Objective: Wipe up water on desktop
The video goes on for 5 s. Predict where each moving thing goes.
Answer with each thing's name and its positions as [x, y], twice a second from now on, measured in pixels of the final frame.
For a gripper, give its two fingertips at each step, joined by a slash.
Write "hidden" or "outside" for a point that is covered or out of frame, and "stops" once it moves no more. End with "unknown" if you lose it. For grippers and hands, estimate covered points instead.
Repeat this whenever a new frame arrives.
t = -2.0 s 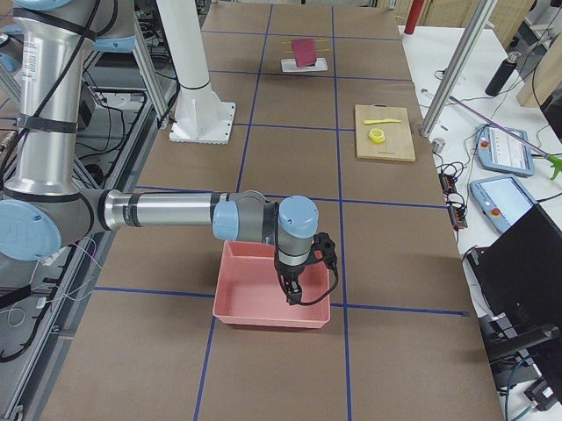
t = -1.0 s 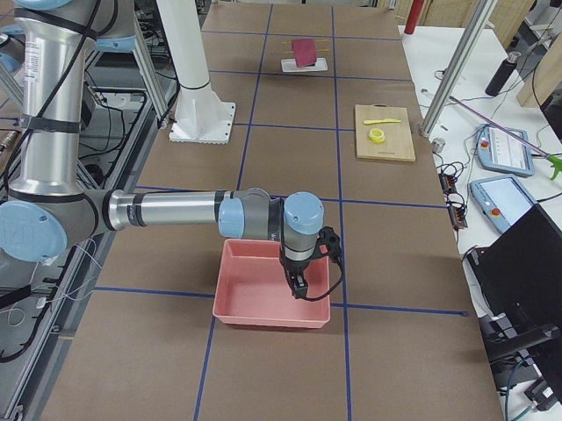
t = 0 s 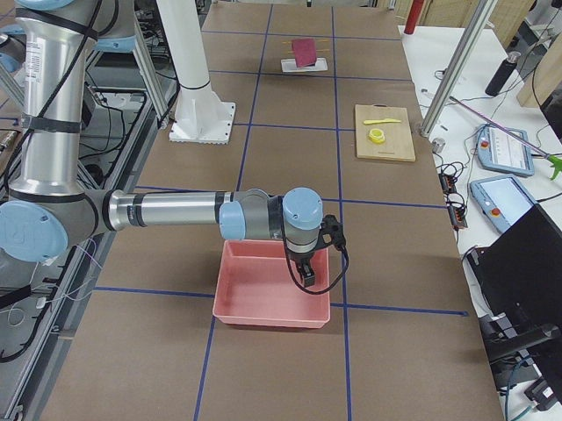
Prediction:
pink cloth: [304, 52] [304, 52] [304, 52] [304, 51] [305, 51] [311, 55] [317, 59] [319, 69] [318, 83] [318, 91] [318, 92]
robot's left gripper: [308, 2]/[308, 8] [310, 20]/[311, 26] [304, 36]/[306, 41] [303, 41]/[304, 43] [303, 41]/[304, 42] [304, 38]/[304, 38] [318, 42]/[318, 42] [315, 63]/[315, 63] [315, 76]/[315, 76] [313, 81]/[313, 81] [314, 81]/[315, 81]
robot's right gripper: [293, 252]/[304, 280] [293, 245]/[304, 274] [293, 245]/[304, 272] [292, 244]/[303, 272] [291, 245]/[302, 273] [294, 239]/[304, 266] [301, 216]/[311, 242] [300, 187]/[309, 212] [296, 136]/[307, 158] [290, 103]/[302, 120] [290, 92]/[301, 106]

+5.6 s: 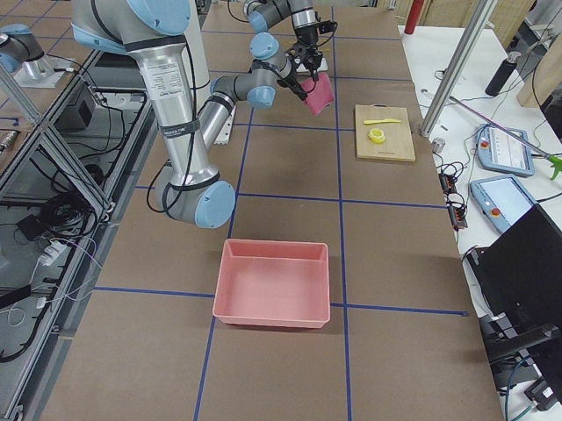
pink cloth: [319, 93] [313, 93] [307, 92] [301, 93] [296, 103] [289, 117] [282, 137] [278, 156] [280, 176] [281, 170] [276, 151]
robot's left gripper: [315, 81]/[315, 81] [309, 83]/[309, 83] [304, 82]/[305, 82] [303, 80]/[304, 80] [303, 71]/[313, 69] [309, 58]/[319, 57] [316, 52]/[324, 53] [324, 35]/[330, 39] [326, 20]/[329, 25] [325, 12]/[327, 18] [322, 8]/[324, 13]
robot's right gripper: [293, 86]/[304, 99] [293, 86]/[304, 97] [294, 87]/[303, 96] [295, 92]/[297, 93] [291, 98]/[292, 99] [278, 112]/[278, 113] [271, 125]/[271, 126] [274, 162]/[274, 163] [274, 187]/[274, 188] [277, 162]/[277, 163] [273, 144]/[273, 145]

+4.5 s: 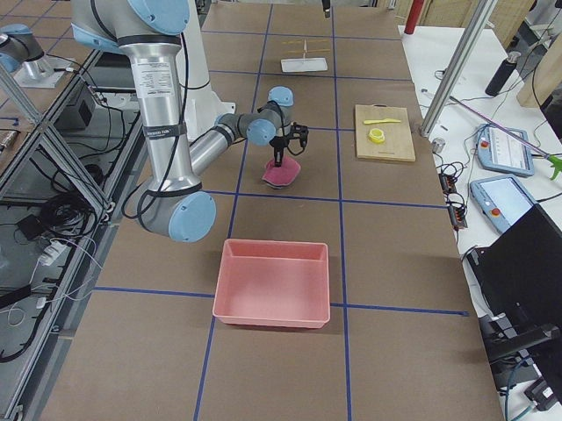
pink cloth: [281, 172] [276, 153] [273, 155] [269, 161] [268, 150] [276, 151] [283, 165] [281, 185] [278, 205] [273, 239] [266, 279]
robot's left gripper: [325, 12]/[327, 18] [322, 8]/[324, 13] [321, 4]/[322, 10] [321, 4]/[321, 9] [321, 3]/[322, 9] [321, 3]/[321, 8] [319, 1]/[320, 7] stops
robot's right gripper: [278, 164]/[278, 165] [273, 143]/[273, 144] [271, 173]/[271, 174] [268, 171]/[268, 172] [266, 143]/[266, 144] [274, 138]/[274, 139] [280, 168]/[280, 169] [268, 188]/[268, 189] [273, 199]/[273, 201] [270, 228]/[271, 230] [264, 267]/[264, 269]

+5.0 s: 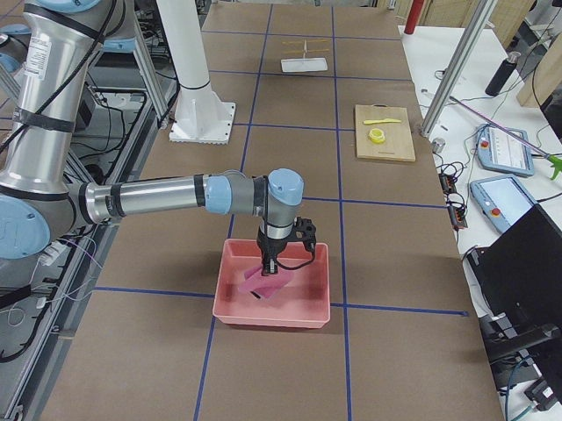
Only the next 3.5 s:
pink cloth: [265, 282] [267, 297] stops
robot's left gripper: [316, 1]/[317, 7] outside/[316, 4] outside outside outside stops
robot's right gripper: [264, 267]/[265, 272] [268, 260]/[271, 284] [272, 255]/[275, 283] [274, 255]/[276, 284] [271, 256]/[273, 285] stops

